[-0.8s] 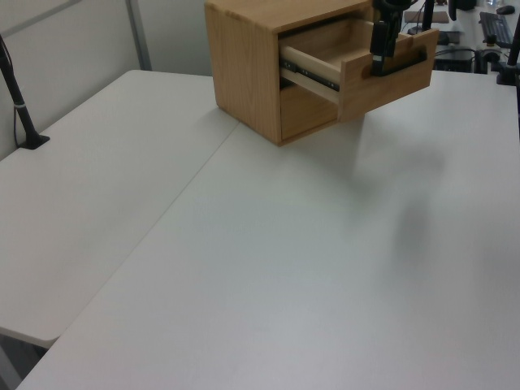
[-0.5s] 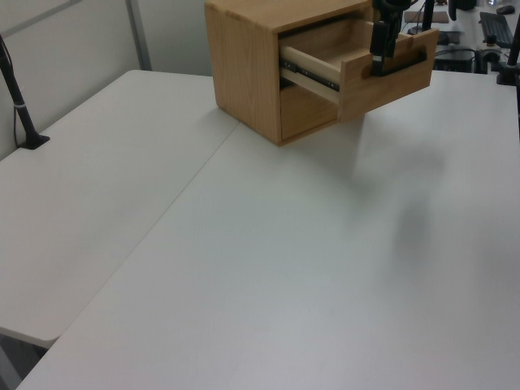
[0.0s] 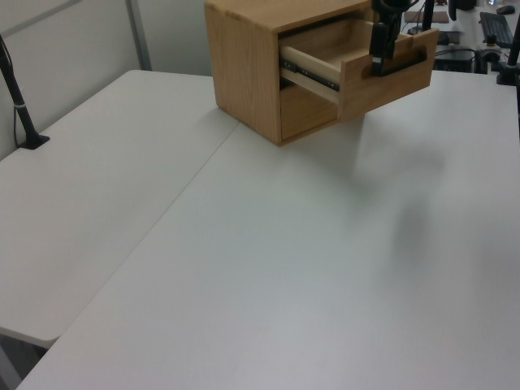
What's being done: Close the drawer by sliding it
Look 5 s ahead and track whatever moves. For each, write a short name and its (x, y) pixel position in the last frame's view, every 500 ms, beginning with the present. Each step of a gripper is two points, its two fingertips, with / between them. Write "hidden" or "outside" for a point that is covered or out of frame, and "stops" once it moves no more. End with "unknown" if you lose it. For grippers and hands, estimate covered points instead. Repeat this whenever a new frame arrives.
wooden drawer with black handle: (356, 63) (356, 63) (356, 63) (356, 63) (355, 62) (350, 61) (334, 54) (318, 47) (304, 41) (297, 38) (297, 38)
gripper: (386, 59)/(376, 73) (386, 59)/(377, 74) (396, 63)/(400, 77) (413, 57)/(403, 70) (419, 73)/(413, 78) (400, 72)/(397, 73) (385, 59)/(381, 60) (362, 61)/(359, 62) (343, 48)/(340, 49) (338, 49)/(335, 49) (355, 32)/(346, 33)

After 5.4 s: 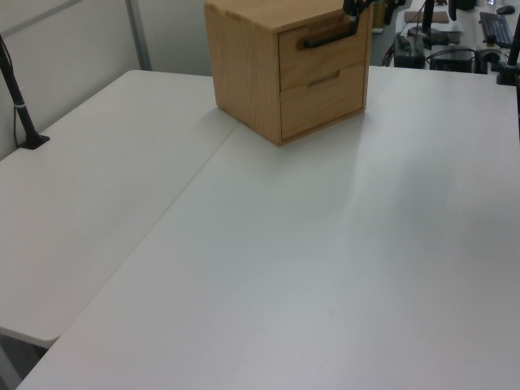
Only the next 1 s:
gripper: (384, 24)/(354, 30) (398, 32)/(367, 39) (394, 30)/(378, 44)

